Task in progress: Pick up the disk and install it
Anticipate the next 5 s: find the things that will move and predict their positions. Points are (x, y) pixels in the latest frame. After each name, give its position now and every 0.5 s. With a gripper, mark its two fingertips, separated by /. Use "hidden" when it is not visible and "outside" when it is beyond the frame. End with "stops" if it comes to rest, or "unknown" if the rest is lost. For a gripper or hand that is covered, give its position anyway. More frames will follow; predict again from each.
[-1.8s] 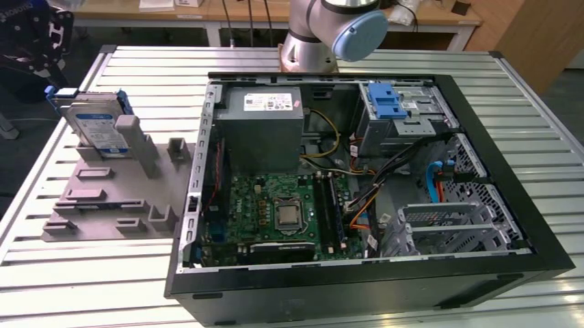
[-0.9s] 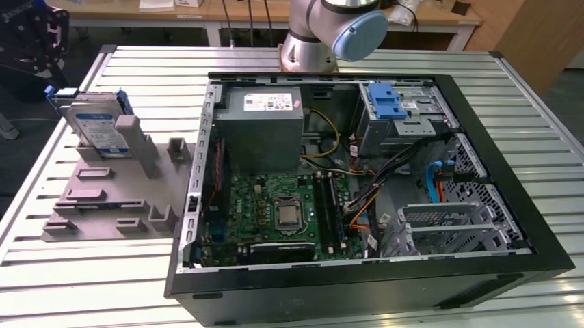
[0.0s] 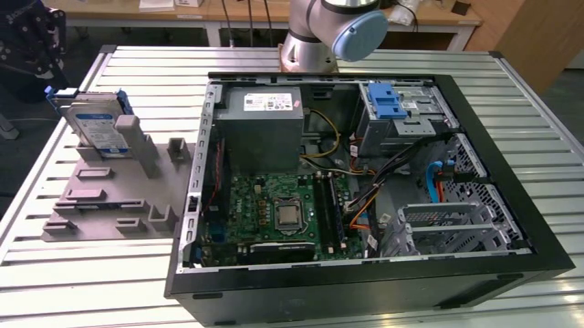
robot gripper: (58, 89)/(68, 81) (58, 91)/(69, 82) (58, 93)/(70, 83) (58, 94)/(71, 84) (58, 97)/(72, 85) (60, 101)/(74, 87) (61, 105)/(76, 88) (63, 108)/(78, 90) (66, 112)/(80, 93) (69, 115)/(82, 96) (72, 117)/(83, 99)

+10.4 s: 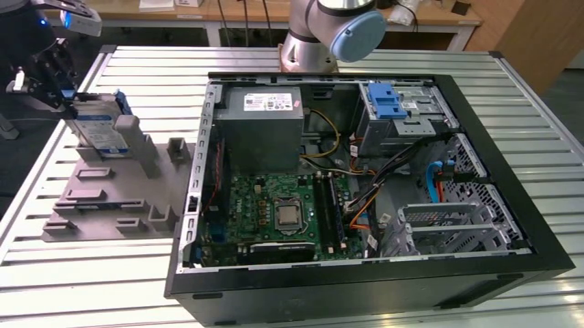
hard disk in blue caddy: (95, 123) (94, 122) (94, 120) (91, 117) (90, 115) (89, 114) (89, 113) stops
robot gripper: (76, 118)/(80, 109) (75, 117)/(79, 108) (74, 115)/(78, 106) (71, 111)/(75, 102) (69, 108)/(73, 99) (68, 108)/(73, 98) (68, 108)/(73, 98) (68, 106)/(72, 97) stops

